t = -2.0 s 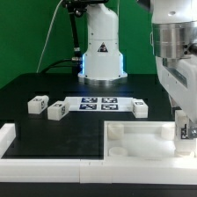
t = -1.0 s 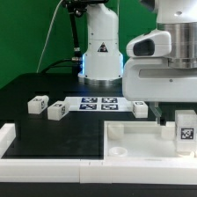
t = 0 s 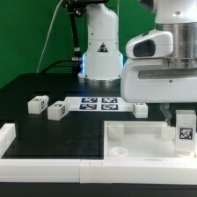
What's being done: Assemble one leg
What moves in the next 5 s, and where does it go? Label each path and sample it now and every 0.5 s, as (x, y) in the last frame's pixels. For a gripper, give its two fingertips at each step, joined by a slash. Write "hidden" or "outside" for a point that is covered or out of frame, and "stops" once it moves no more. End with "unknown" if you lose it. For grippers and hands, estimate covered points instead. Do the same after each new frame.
gripper: (177, 126)/(195, 126) (178, 125)/(194, 129) (181, 124)/(190, 130) (184, 124)/(185, 131) (183, 119)/(190, 136) (173, 119)/outside (169, 121)/outside (169, 125)/outside (179, 125)/outside (177, 125)/(195, 126) (176, 124)/(193, 129)

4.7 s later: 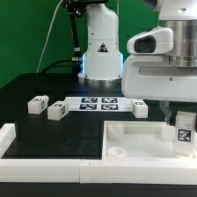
gripper: (176, 125)/(195, 127) (178, 124)/(192, 129) (182, 123)/(187, 130) (180, 120)/(190, 134) (174, 118)/outside (170, 121)/outside (170, 124)/outside (171, 125)/outside (179, 124)/outside (181, 123)/(195, 128) (185, 122)/(192, 129)

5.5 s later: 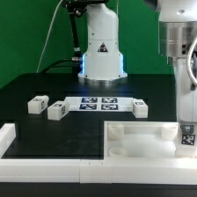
gripper: (187, 123)/(188, 130) (184, 118)/(193, 135) (173, 119)/outside (166, 122)/outside (167, 124)/outside (175, 124)/(194, 127) (177, 123)/(190, 129) (182, 121)/(186, 129) (188, 120)/(187, 130) (183, 117)/(193, 134) (174, 118)/outside

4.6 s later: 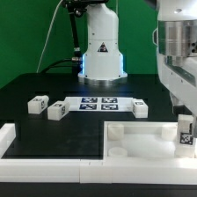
gripper: (180, 117)/(195, 133) (172, 119)/outside (165, 124)/outside (167, 125)/outside (176, 125)/(194, 128) (180, 124)/(191, 130) (185, 124)/(187, 131) (186, 123)/(186, 132) (178, 120)/(192, 135) (170, 120)/outside (167, 123)/outside

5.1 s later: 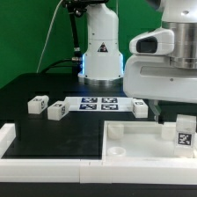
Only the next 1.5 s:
white table leg with markers: (185, 137) (183, 137) (168, 135) (157, 134)
white square tabletop: (152, 144) (151, 143) (138, 139) (131, 135)
gripper: (165, 124)/outside (175, 125)/(194, 127) (164, 123)/(181, 127) (154, 121)/(169, 127)

